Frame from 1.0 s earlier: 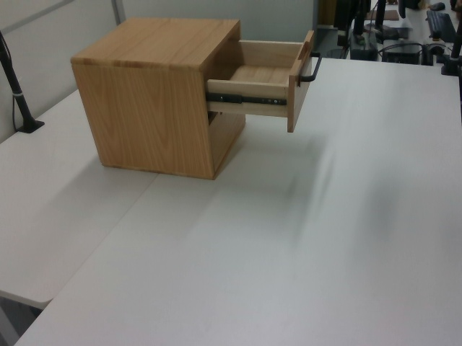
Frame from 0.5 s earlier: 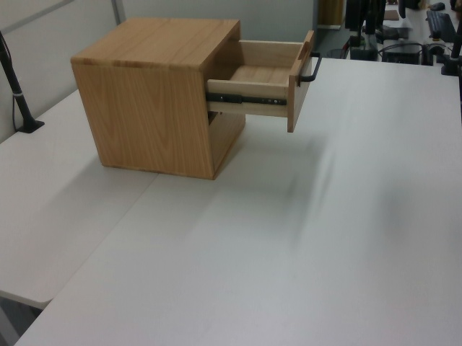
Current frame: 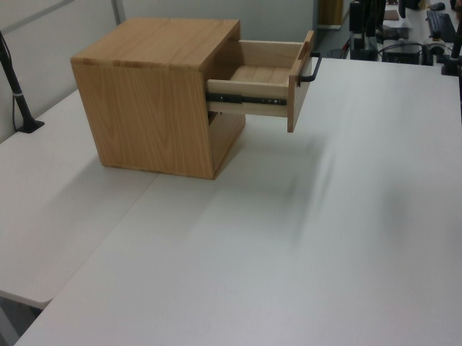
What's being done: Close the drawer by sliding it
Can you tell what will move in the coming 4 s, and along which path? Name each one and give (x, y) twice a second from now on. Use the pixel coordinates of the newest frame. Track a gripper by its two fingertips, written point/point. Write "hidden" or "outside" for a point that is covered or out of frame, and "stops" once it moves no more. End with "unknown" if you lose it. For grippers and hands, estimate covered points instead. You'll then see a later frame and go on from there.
wooden drawer with black handle: (260, 81) (260, 81) (260, 81) (235, 79) (212, 77) (191, 76) (181, 76) stops
gripper: (370, 37)/(359, 49) (368, 56)/(366, 59) (333, 80)/(333, 80) (297, 78)/(297, 79) (272, 78)/(272, 79) (245, 83)/(244, 84) (231, 84)/(230, 85) (241, 83)/(240, 83) (323, 56)/(317, 62)

